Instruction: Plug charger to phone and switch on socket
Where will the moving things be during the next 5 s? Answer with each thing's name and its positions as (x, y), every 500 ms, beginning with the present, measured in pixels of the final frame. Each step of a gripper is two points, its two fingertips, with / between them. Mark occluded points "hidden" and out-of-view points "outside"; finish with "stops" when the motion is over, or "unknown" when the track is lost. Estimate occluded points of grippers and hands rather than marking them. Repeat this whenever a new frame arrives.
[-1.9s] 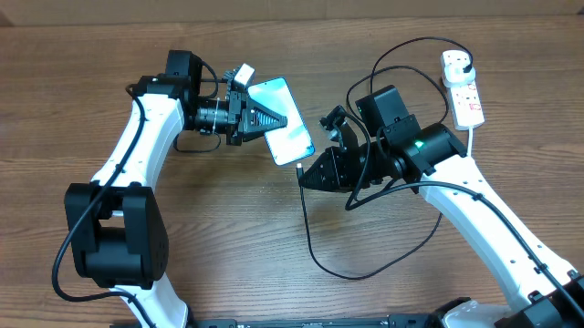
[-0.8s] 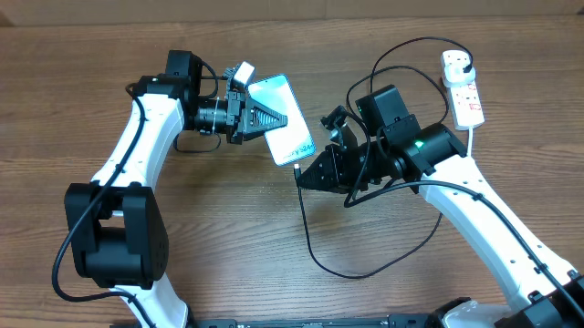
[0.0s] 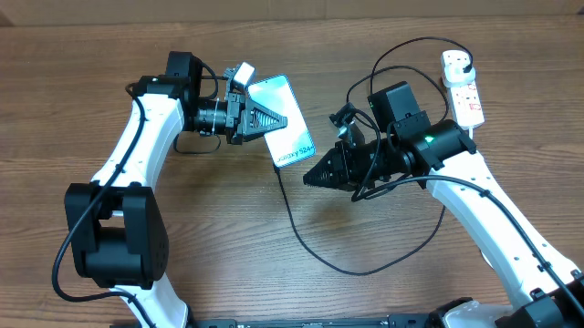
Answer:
blue-screen smartphone: (281, 121) (267, 120) (240, 126) (215, 129) (194, 130) (195, 131) (195, 131) (197, 130) (222, 118) (238, 112) (241, 109)
robot's left gripper: (285, 122)/(285, 122) (272, 121)/(272, 121) (238, 125)/(238, 125) (209, 137)/(209, 137) (203, 139)/(204, 138) (204, 140)/(204, 140) (204, 140)/(204, 140) (205, 140)/(205, 140) (228, 120)/(228, 119) (233, 106)/(233, 106) (257, 111)/(257, 111)
robot's right gripper: (308, 181)/(308, 181) (318, 171)/(327, 172) (294, 171)/(318, 170) (277, 170)/(294, 166) (272, 178)/(285, 175) (277, 174)/(286, 171) (268, 183)/(274, 180) (282, 177)/(282, 177) (279, 162)/(279, 162) (291, 184)/(291, 184) (288, 184)/(288, 184)

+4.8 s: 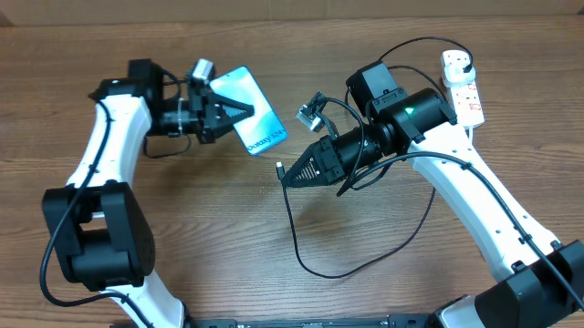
blue-screen smartphone: (248, 110) (230, 106) (211, 102) (207, 106) (204, 110) (198, 112) (192, 113) stops
robot's left gripper: (253, 111)/(253, 111) (257, 110)/(257, 110) (218, 102)/(218, 102) (211, 109)/(211, 109) (210, 112)/(210, 112) (209, 113)/(209, 113) (196, 114)/(196, 114) stops
robot's right gripper: (287, 184)/(287, 184) (288, 183)/(288, 183) (294, 167)/(294, 167) (273, 175)/(273, 175) (266, 171)/(281, 171) (258, 167)/(275, 166) (262, 169)/(272, 168) (265, 169)/(269, 168) (267, 176)/(272, 175) (264, 173)/(267, 172) (265, 169)/(267, 168)

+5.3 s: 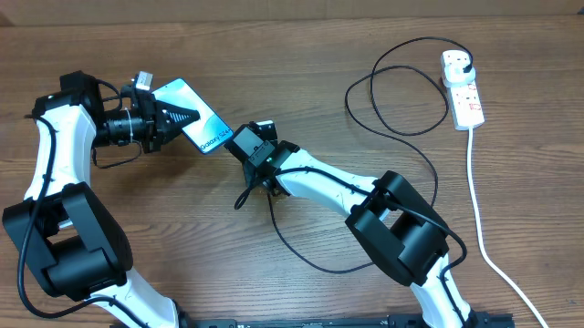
blue-screen smartphone: (193, 116) (199, 111) (199, 102) (230, 106) (251, 124) (252, 135) (255, 141) (256, 139) (256, 139) (236, 114) (227, 112)
black charger cable: (380, 152) (380, 146) (379, 155) (376, 162) (377, 164) (379, 164) (378, 161) stops
robot's left gripper: (198, 117)/(198, 117) (203, 115)/(203, 115) (204, 101)/(204, 101) (234, 106)/(234, 106) (255, 125)/(255, 125) (255, 136)/(255, 136) (259, 142)/(259, 142) (260, 139)/(260, 139) (260, 139)/(260, 139) (240, 114)/(240, 114) (232, 113)/(232, 113)
robot's right gripper: (267, 168)/(267, 168) (277, 141)/(277, 141) (270, 192)/(270, 192) (268, 212)/(268, 212) (279, 213)/(279, 213) (284, 209)/(284, 209) (279, 207)/(279, 207) (281, 207)/(281, 207) (279, 204)/(279, 204) (287, 195)/(287, 195) (278, 180)/(278, 180)

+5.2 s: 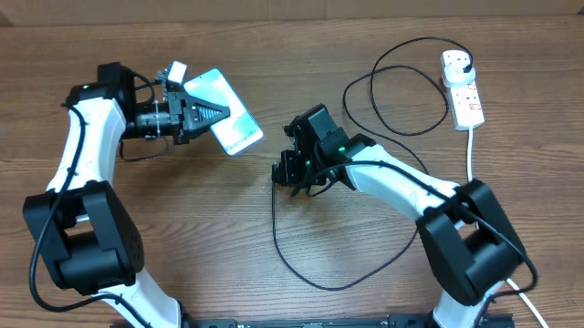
blue-screen smartphone: (224, 112) (218, 111) (215, 110) (215, 111) (215, 112) (215, 112) (215, 113) (217, 112) (224, 110) (247, 113) (261, 119)
robot's left gripper: (225, 112)/(225, 112) (219, 111)/(219, 111) (219, 111)/(219, 111) (219, 111)/(219, 111) (219, 113)/(219, 112) (219, 114)/(219, 114) (219, 114)/(219, 114) (219, 114)/(219, 114) (231, 110)/(231, 110) (252, 113)/(252, 113) (265, 119)/(265, 119)
robot's right gripper: (277, 179)/(277, 179) (270, 182)/(285, 184) (279, 177)/(295, 179) (284, 182)/(298, 181) (311, 175)/(324, 176) (301, 174)/(313, 177) (306, 173)/(314, 175) (310, 174)/(310, 174) (296, 168)/(296, 168) (284, 205)/(284, 205) (293, 202)/(293, 202)

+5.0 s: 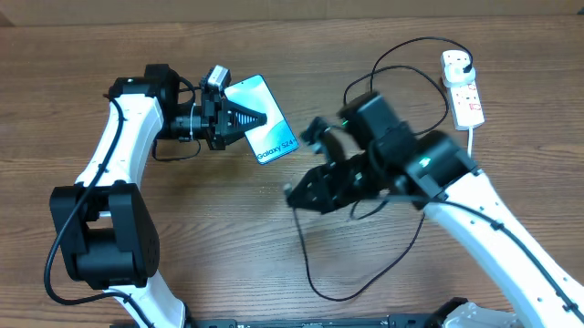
robot's left gripper: (265, 119)/(265, 119) (264, 118)/(264, 118) (272, 121)/(272, 121) stops
robot's right gripper: (293, 202)/(293, 202) (305, 189)/(305, 189) (299, 188)/(299, 188) (298, 189)/(298, 189) (296, 187)/(296, 187) stops

